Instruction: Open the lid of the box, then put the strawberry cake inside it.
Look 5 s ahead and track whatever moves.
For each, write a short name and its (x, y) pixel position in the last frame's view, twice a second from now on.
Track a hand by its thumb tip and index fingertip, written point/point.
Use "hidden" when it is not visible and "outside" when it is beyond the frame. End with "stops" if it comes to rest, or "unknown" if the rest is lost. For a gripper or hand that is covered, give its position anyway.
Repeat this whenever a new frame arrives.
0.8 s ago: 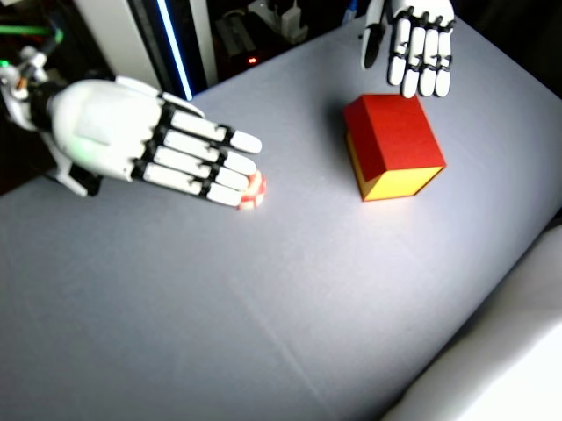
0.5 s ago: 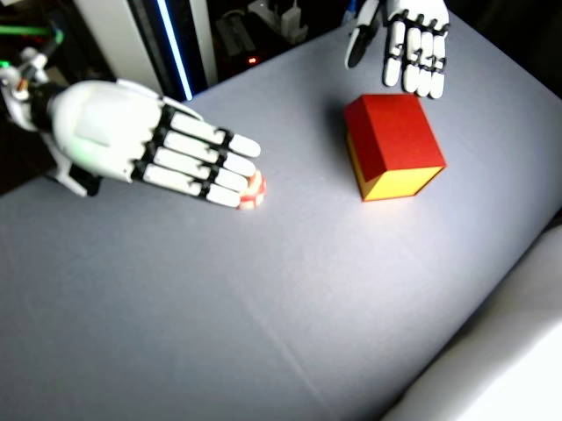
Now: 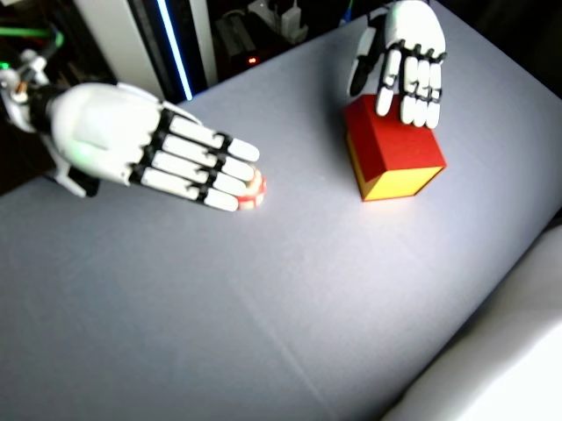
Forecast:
yellow box with red lid: (393, 147) (394, 148) (396, 151) (398, 154) (406, 155) (422, 153) (417, 161) (413, 163) stops
left robot hand: (201, 124)/(257, 155) (201, 125)/(256, 157) (200, 127)/(254, 159) (199, 130)/(253, 162) (198, 131)/(252, 164) (198, 131)/(251, 165) (198, 134)/(250, 168) (208, 134)/(266, 162) (235, 156)/(287, 174) (255, 156)/(291, 169) (285, 142)/(307, 153)
right robot hand: (352, 95)/(381, 114) (352, 103)/(387, 126) (356, 108)/(398, 129) (369, 99)/(422, 114) (398, 78)/(476, 85) (450, 73)/(537, 72) (486, 82)/(559, 72) (445, 74)/(519, 69) (410, 62)/(468, 67) (397, 57)/(447, 68) (389, 53)/(435, 68)

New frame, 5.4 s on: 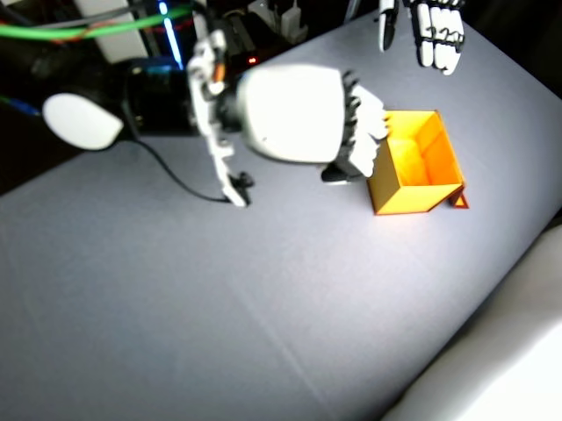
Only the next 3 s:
strawberry cake: hidden hidden (419, 118) (428, 134) (423, 145) (413, 153) (404, 162)
left robot hand: (350, 107)/(373, 118) (392, 95)/(415, 104) (434, 82)/(458, 91) (440, 101)/(462, 108) (427, 89)/(451, 91) (409, 69)/(436, 66) (392, 50)/(421, 41)

